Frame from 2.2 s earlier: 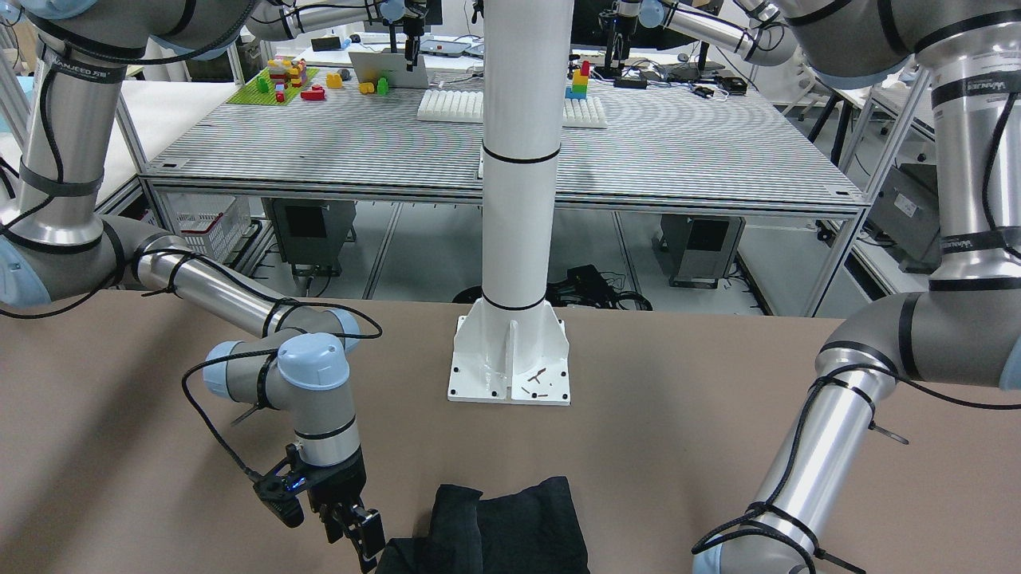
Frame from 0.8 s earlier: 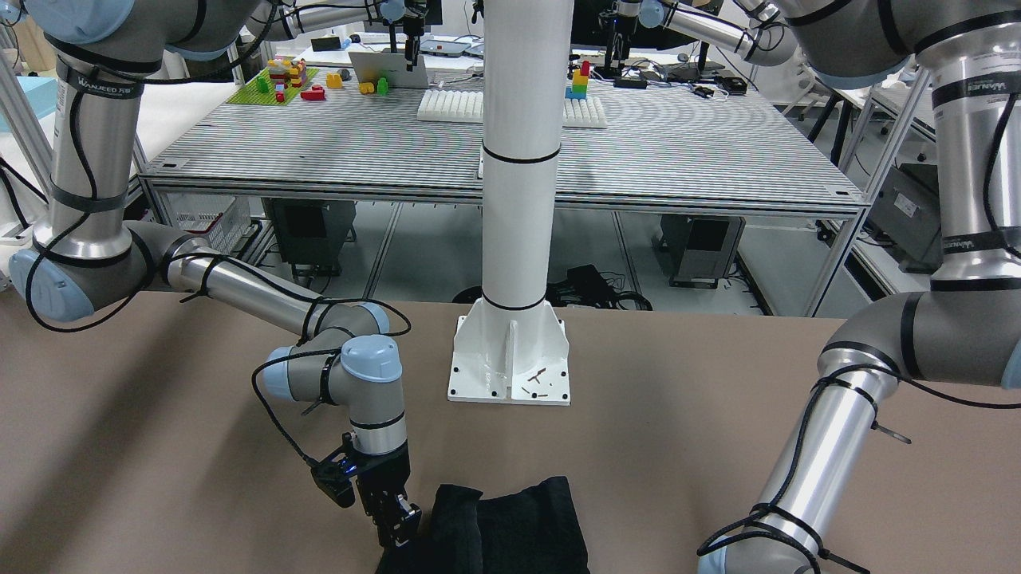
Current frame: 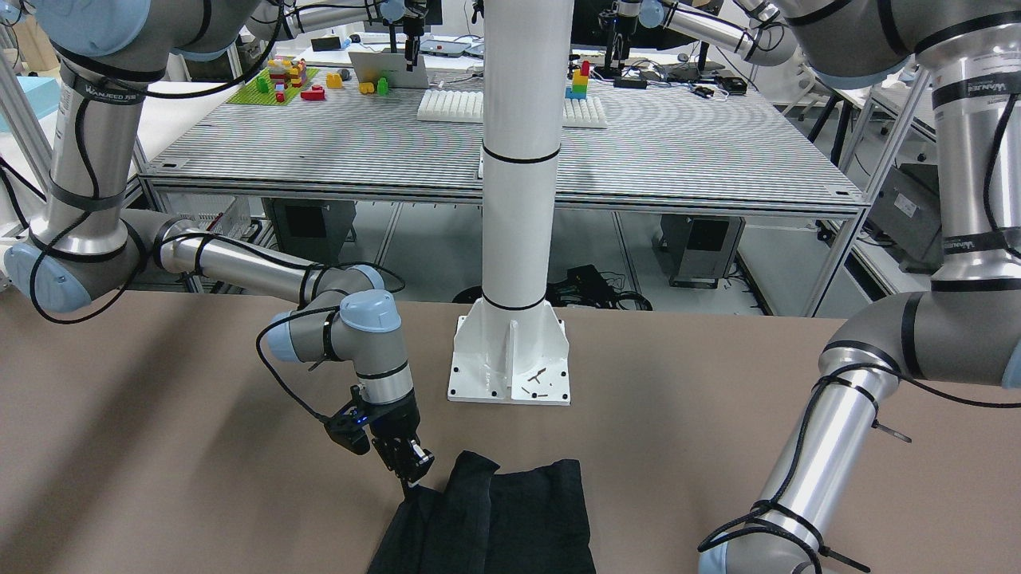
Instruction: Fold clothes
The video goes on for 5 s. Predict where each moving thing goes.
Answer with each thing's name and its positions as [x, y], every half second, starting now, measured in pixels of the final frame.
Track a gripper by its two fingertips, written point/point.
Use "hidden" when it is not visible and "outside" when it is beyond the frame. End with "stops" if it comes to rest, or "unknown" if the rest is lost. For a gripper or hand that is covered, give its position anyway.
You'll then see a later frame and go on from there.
black garment: [490, 525] [485, 522] [481, 519] [477, 517] [477, 517] [477, 517] [477, 517] [477, 516] [475, 514] stops
left gripper: [407, 486]/[415, 482] [406, 478]/[431, 475] [406, 470]/[448, 469] [408, 462]/[465, 463] [429, 462]/[479, 452] [441, 460]/[477, 452] [452, 458]/[473, 452] [461, 455]/[468, 452] [439, 445]/[446, 442] [417, 434]/[424, 433] [395, 423]/[403, 423]

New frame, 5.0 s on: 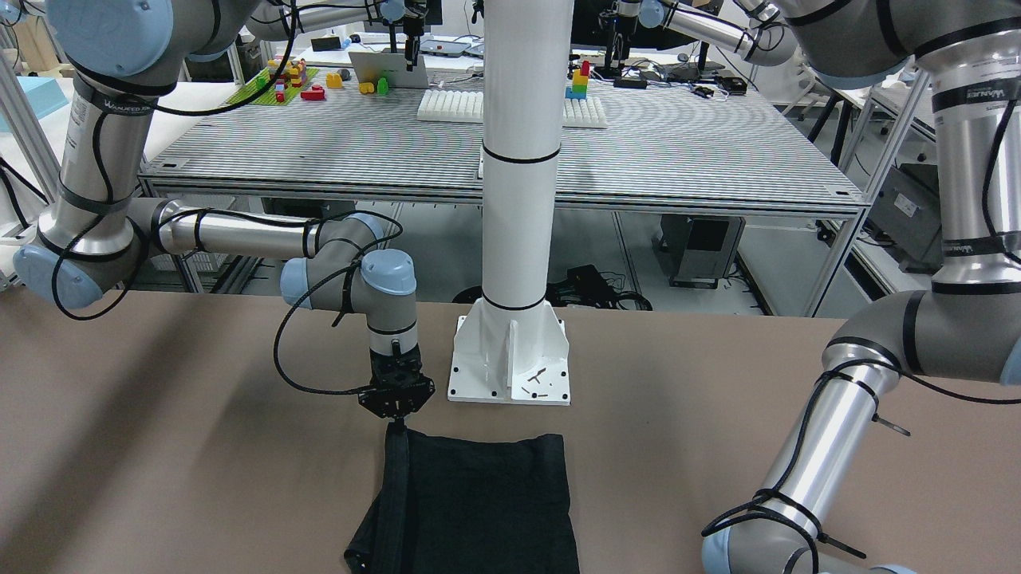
left gripper: [394, 423]/[402, 423] [386, 433]/[414, 432] [374, 483]/[434, 475] [362, 533]/[418, 529] [345, 572]/[399, 572] [302, 572]/[363, 569] [260, 572]/[327, 564] [311, 535]/[376, 526] [351, 503]/[403, 495] [364, 482]/[400, 474] [373, 469]/[392, 464]

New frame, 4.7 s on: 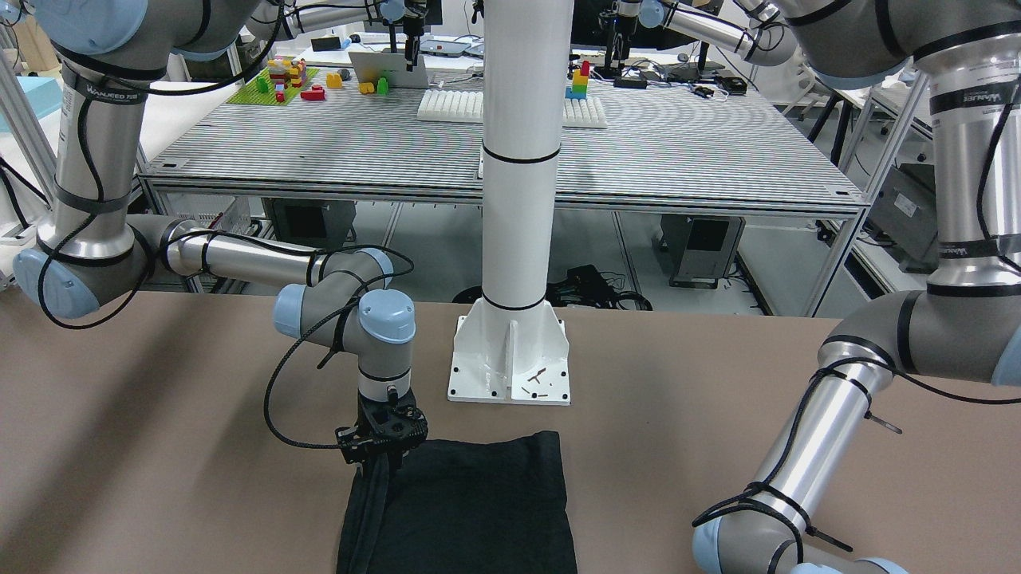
left gripper: [368, 475]/[399, 467] [375, 466]/[389, 463] [371, 461]/[377, 460] [357, 460]/[364, 458] [344, 458]/[352, 456] [334, 477]/[368, 473] [324, 504]/[384, 498] [305, 531]/[364, 523] [261, 550]/[325, 542] [235, 561]/[302, 553] outside

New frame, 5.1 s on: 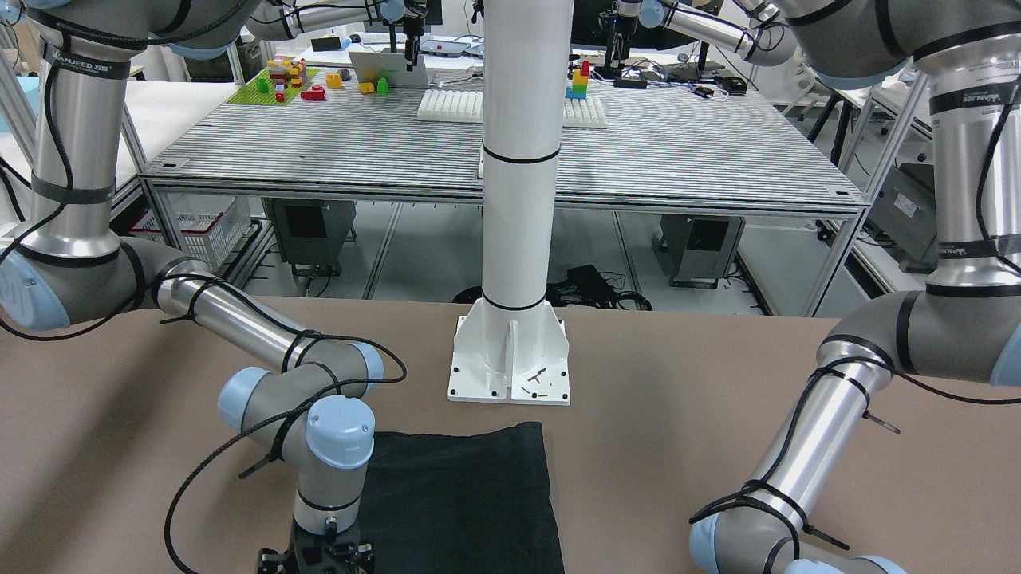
black garment: [442, 504] [442, 504] [442, 504] [442, 504] [442, 504] [442, 504] [442, 504] [461, 510] [479, 515] [498, 521] [499, 521]

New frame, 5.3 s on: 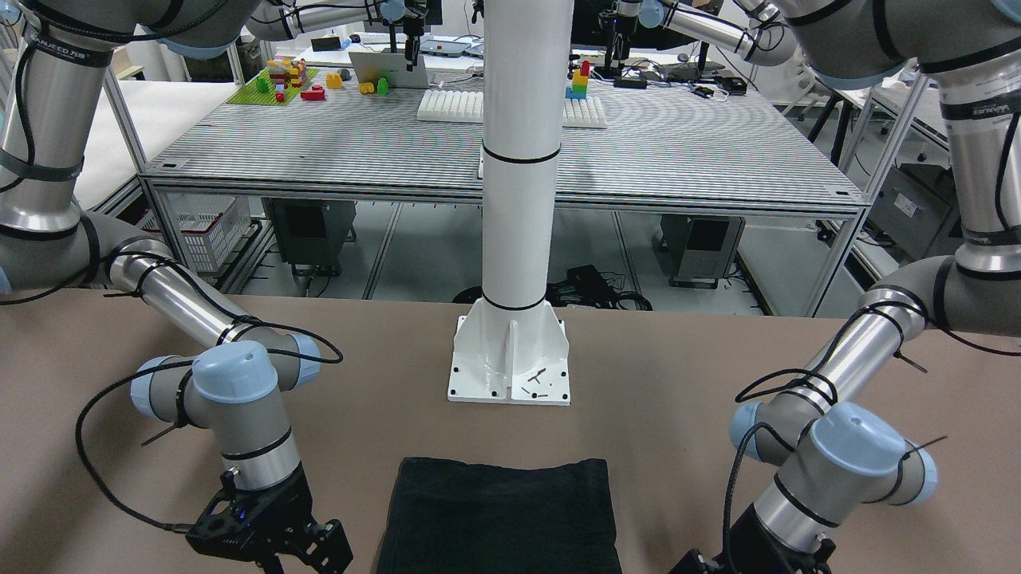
left gripper: [284, 572]/[337, 572] [324, 526]/[363, 531] [360, 483]/[387, 493] [357, 484]/[384, 494] [353, 484]/[380, 495] [349, 485]/[377, 496] [350, 485]/[377, 496] [353, 485]/[380, 496] [378, 482]/[403, 499] [401, 481]/[425, 504] [414, 488]/[438, 515]
right gripper: outside outside [603, 481]/[637, 494] [597, 474]/[629, 486] [591, 468]/[620, 478] [586, 461]/[611, 471] [589, 462]/[604, 469] stops

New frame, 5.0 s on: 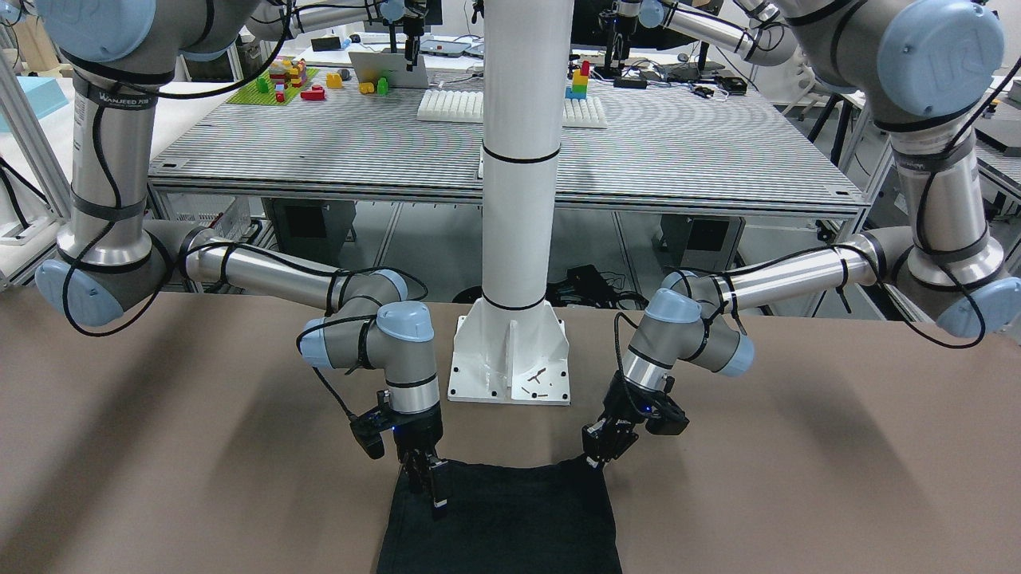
black garment: [499, 521] [501, 521] [503, 521] [504, 520] [503, 509] [503, 498] [496, 491] [483, 489] hidden hidden hidden
left gripper: [415, 488]/[439, 515] [419, 489]/[444, 517] [424, 490]/[449, 518] [429, 488]/[453, 515] [437, 462]/[454, 480] [446, 436]/[456, 445] [444, 418]/[450, 422] [431, 409]/[437, 411] outside outside outside
right gripper: [590, 464]/[597, 467] [590, 464]/[597, 467] [590, 464]/[597, 467] [590, 461]/[596, 464] [588, 439]/[595, 442] [586, 417]/[593, 421] [578, 415]/[585, 419] [564, 433]/[572, 436] outside outside outside

